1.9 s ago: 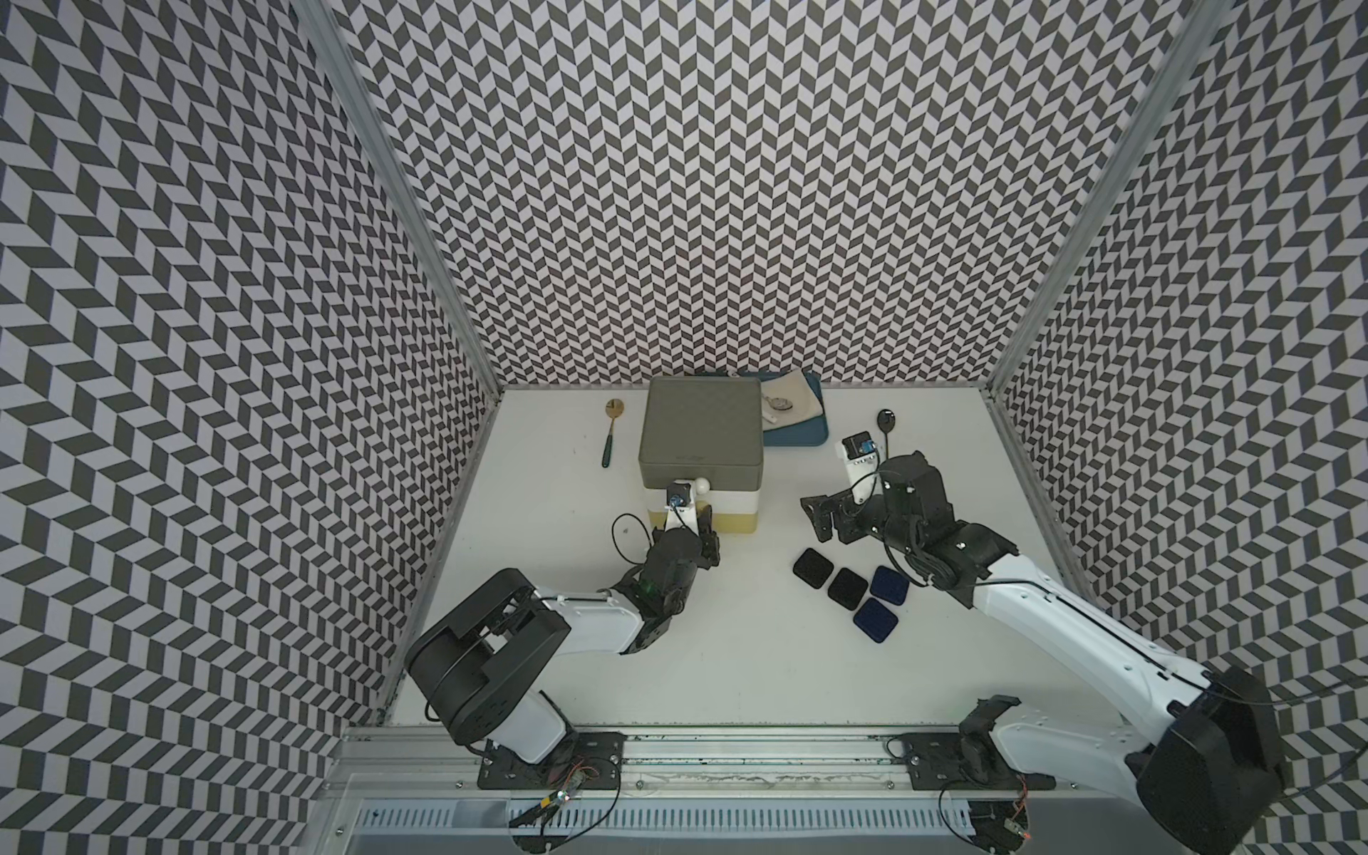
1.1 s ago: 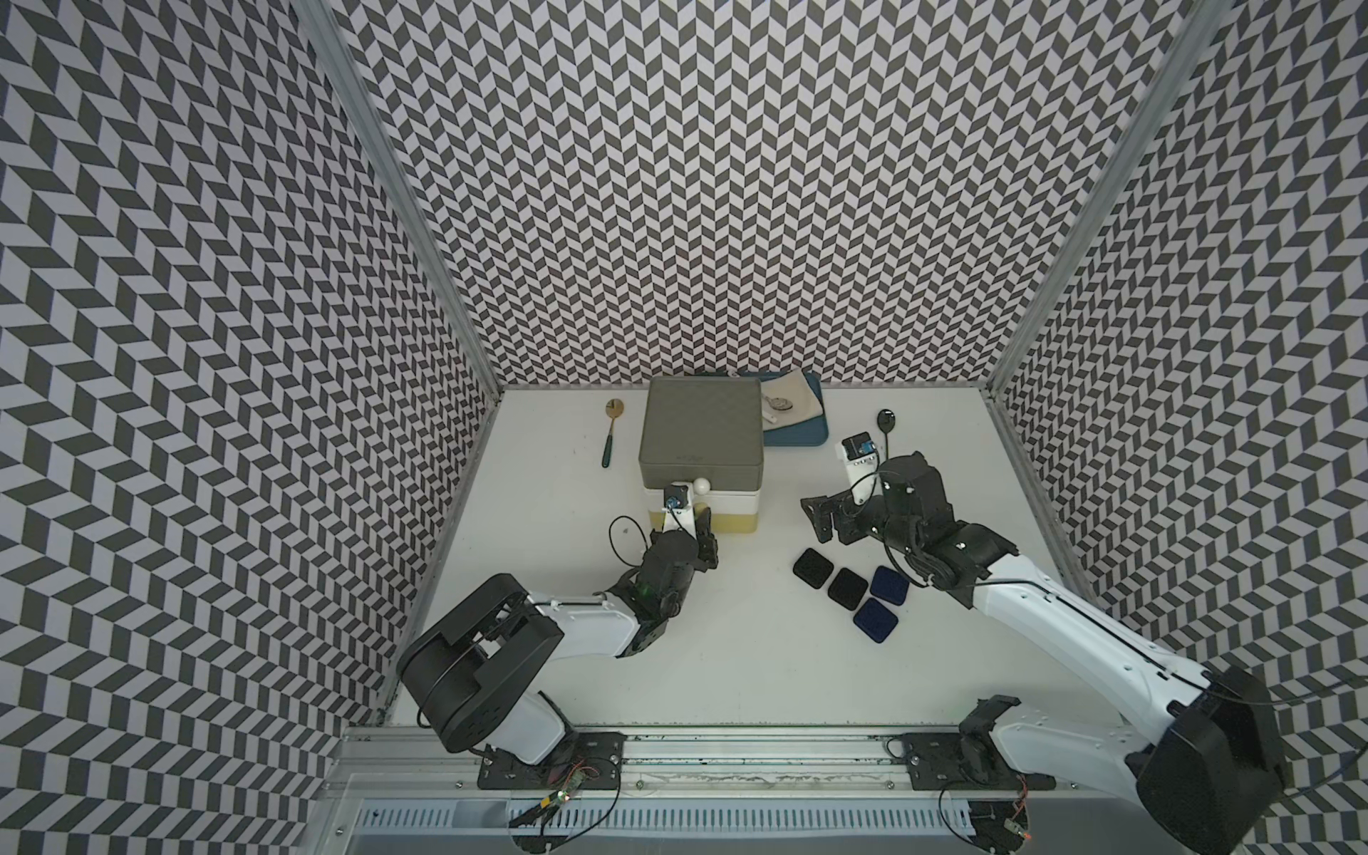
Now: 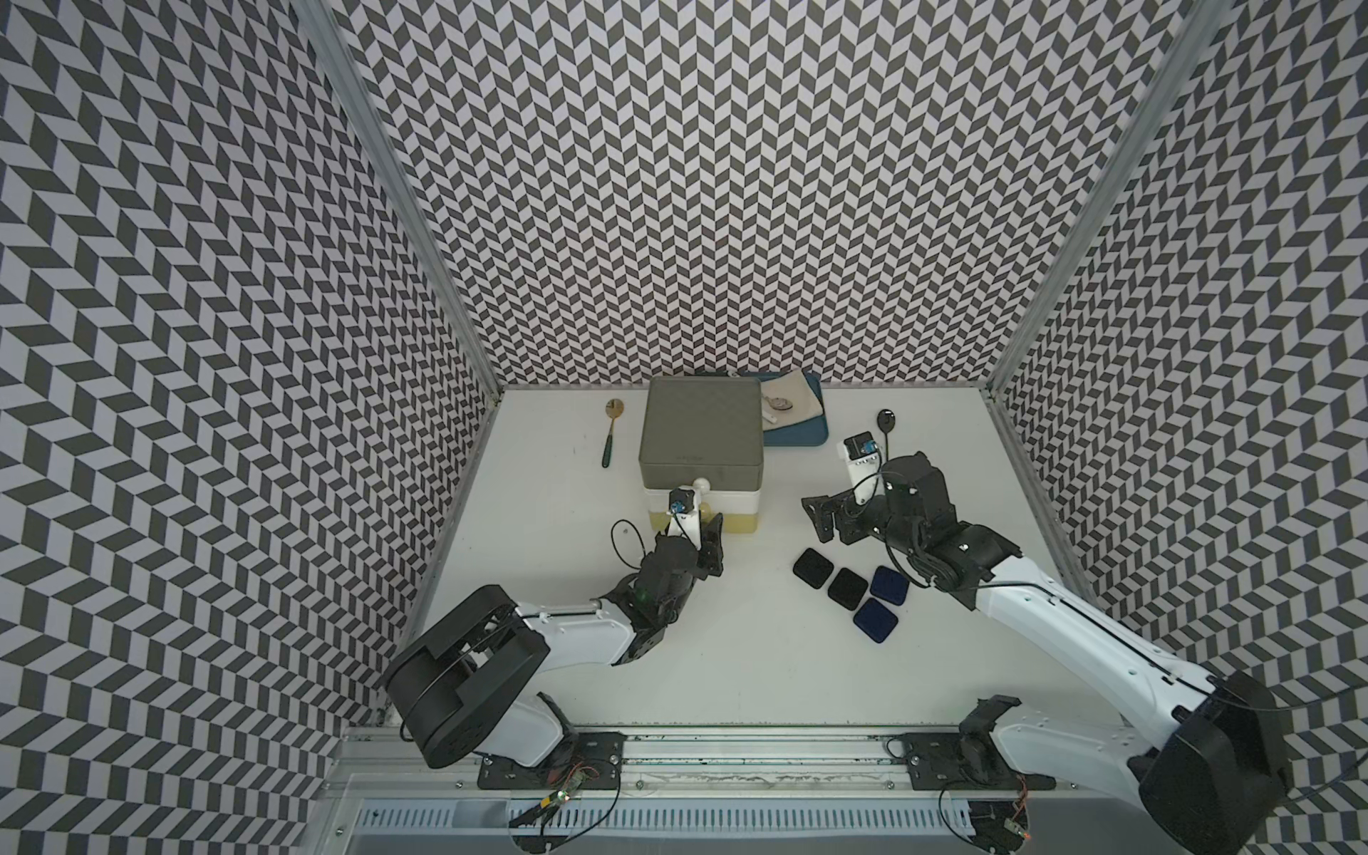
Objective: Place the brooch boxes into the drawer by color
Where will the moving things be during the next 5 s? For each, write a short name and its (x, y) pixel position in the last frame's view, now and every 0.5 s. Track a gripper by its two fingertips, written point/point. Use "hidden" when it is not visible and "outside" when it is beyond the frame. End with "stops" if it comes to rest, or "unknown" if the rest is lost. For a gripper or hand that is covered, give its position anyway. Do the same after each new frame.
robot's left gripper: (701, 513)/(722, 516) (713, 509)/(721, 511) (713, 510)/(714, 510) (699, 528)/(700, 528) (554, 456)/(611, 442) (552, 463)/(606, 452) (556, 463)/(610, 454) (559, 469)/(613, 461) stops
robot's right gripper: (803, 502)/(852, 482) (803, 502)/(852, 482) (803, 502)/(852, 482) (796, 507)/(842, 487) (733, 557)/(774, 543) (685, 539)/(708, 538) (700, 536)/(719, 535) (701, 520)/(717, 522) (720, 533)/(746, 535) (693, 546)/(729, 543) (691, 537)/(727, 530)

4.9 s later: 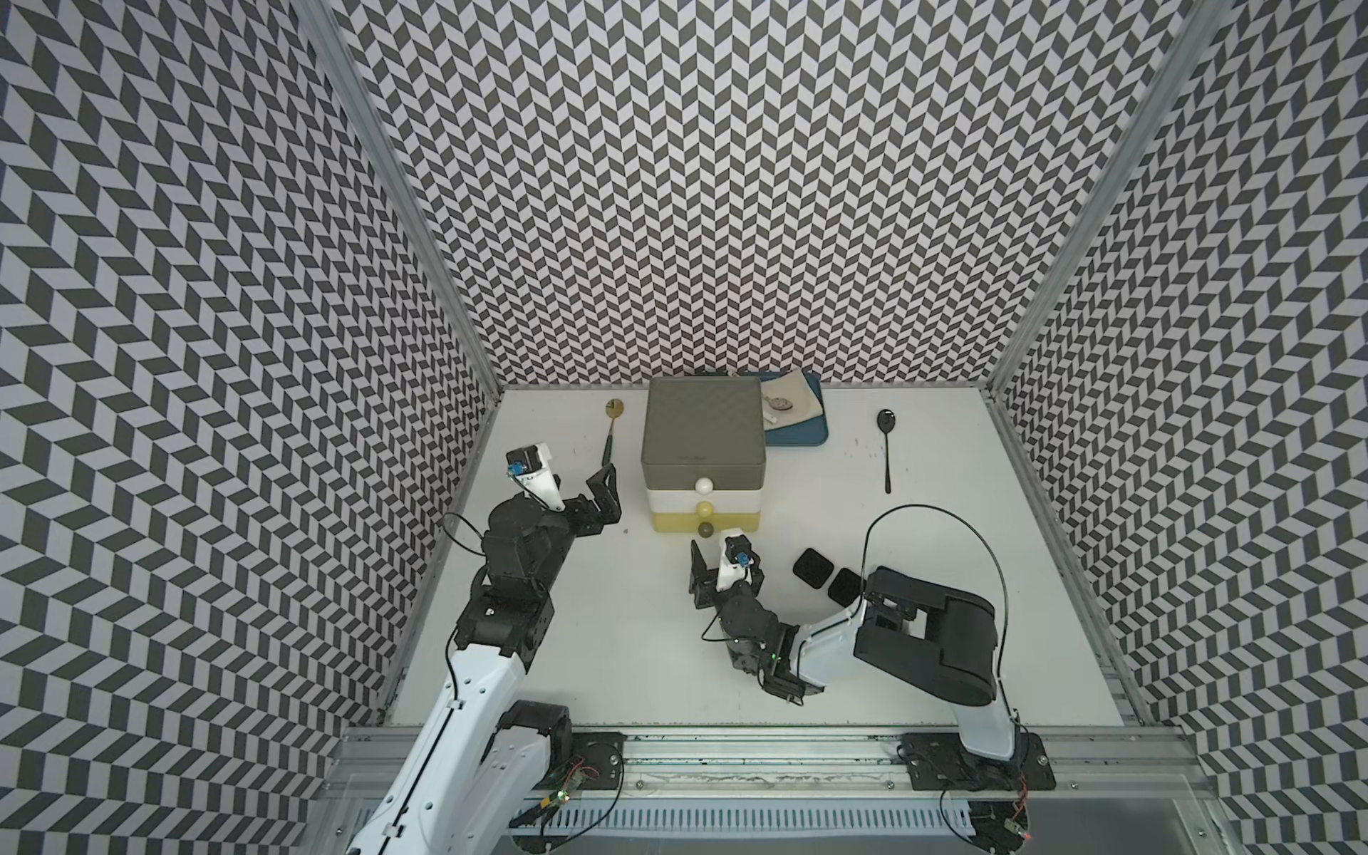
robot's right gripper: (693, 541)/(729, 535) (681, 528)/(713, 521) (682, 516)/(710, 510) (685, 506)/(706, 503) (683, 503)/(706, 500) (685, 506)/(709, 503) (685, 530)/(709, 525) (685, 521)/(709, 516) (686, 514)/(711, 508) (687, 508)/(711, 503) (692, 503)/(710, 500)

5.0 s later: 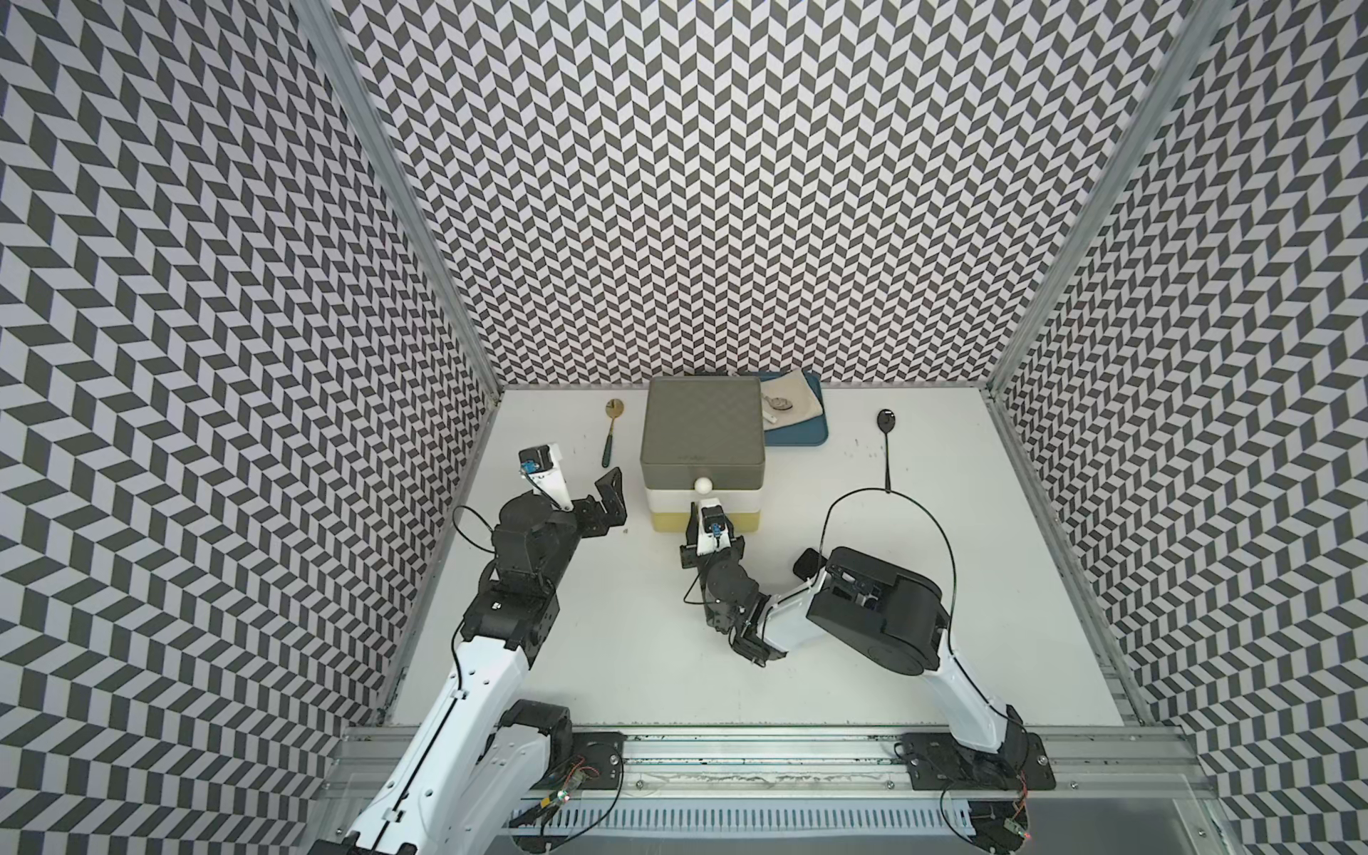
robot's left gripper: (563, 479)/(618, 471) (563, 479)/(618, 471) (562, 478)/(618, 470) (568, 479)/(622, 471) (668, 546)/(715, 553) (665, 532)/(712, 533) (678, 511)/(723, 513) (680, 507)/(723, 508) (683, 510)/(722, 511) (687, 507)/(713, 508) (695, 505)/(712, 506)
robot's right gripper: (692, 503)/(710, 500) (694, 503)/(709, 501) (696, 518)/(697, 518) (718, 525)/(748, 521) (871, 470)/(904, 480) (886, 482)/(923, 491) (881, 492)/(919, 501) stops

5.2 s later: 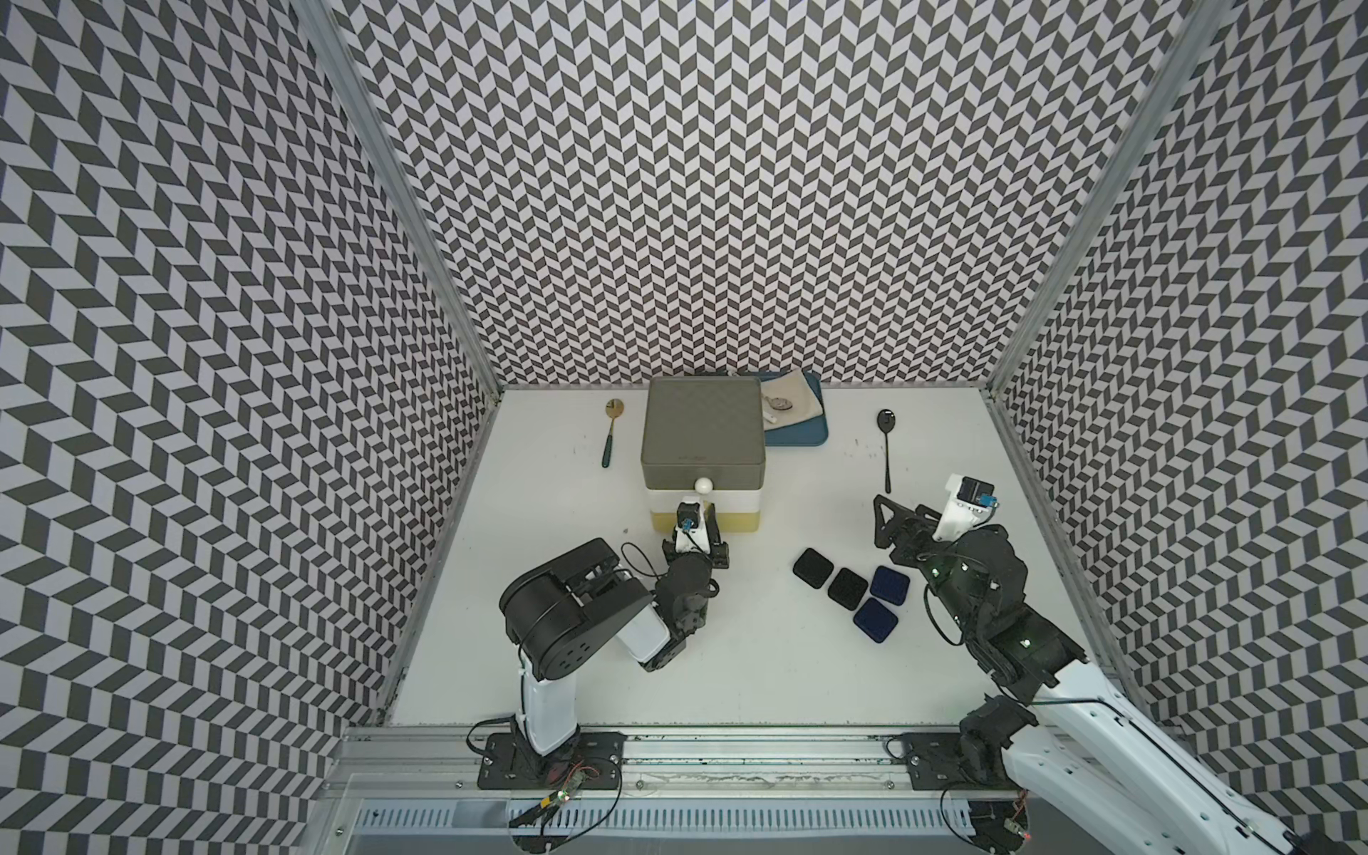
drawer with yellow knob: (705, 507) (705, 509) (706, 517) (710, 534) stops
black brooch box: (812, 569) (812, 569) (812, 569) (812, 569) (812, 569) (812, 569) (812, 569) (812, 569) (813, 569) (788, 544) (739, 497)
robot's left gripper: (696, 505)/(712, 506) (697, 511)/(712, 511) (699, 544)/(716, 546) (703, 585)/(718, 587) (661, 597)/(720, 603) (612, 546)/(671, 546) (575, 464)/(635, 459) (562, 444)/(620, 442) (565, 451)/(621, 451) (565, 455)/(621, 454) (548, 457)/(603, 451)
robot's right gripper: (877, 498)/(916, 508) (880, 497)/(919, 507) (886, 498)/(924, 508) (883, 499)/(920, 508) (837, 504)/(886, 505) (813, 528)/(861, 513) (802, 556)/(846, 535) (796, 570)/(833, 551) (801, 575)/(824, 563) (805, 549)/(829, 538) (738, 494)/(762, 479)

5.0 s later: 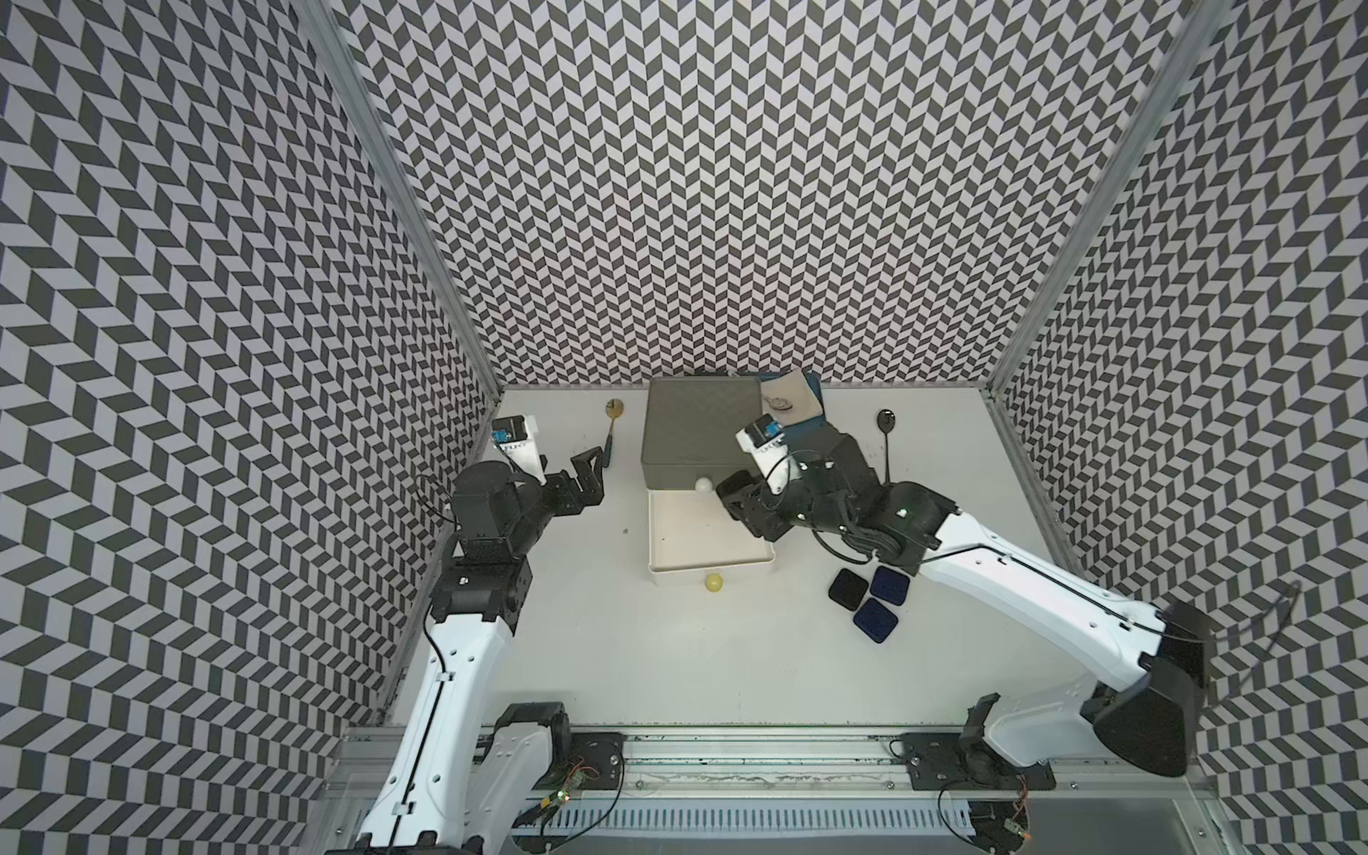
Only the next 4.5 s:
black brooch box: (735, 494) (680, 534) (676, 541) stops
robot's right gripper: (728, 499)/(752, 482) (670, 541)/(694, 524) (662, 543)/(687, 527) (657, 549)/(690, 527) (706, 546)/(751, 517) (831, 564)/(884, 556) (817, 589)/(867, 579) (814, 585)/(864, 574) (812, 593)/(860, 581) (824, 606)/(856, 598)

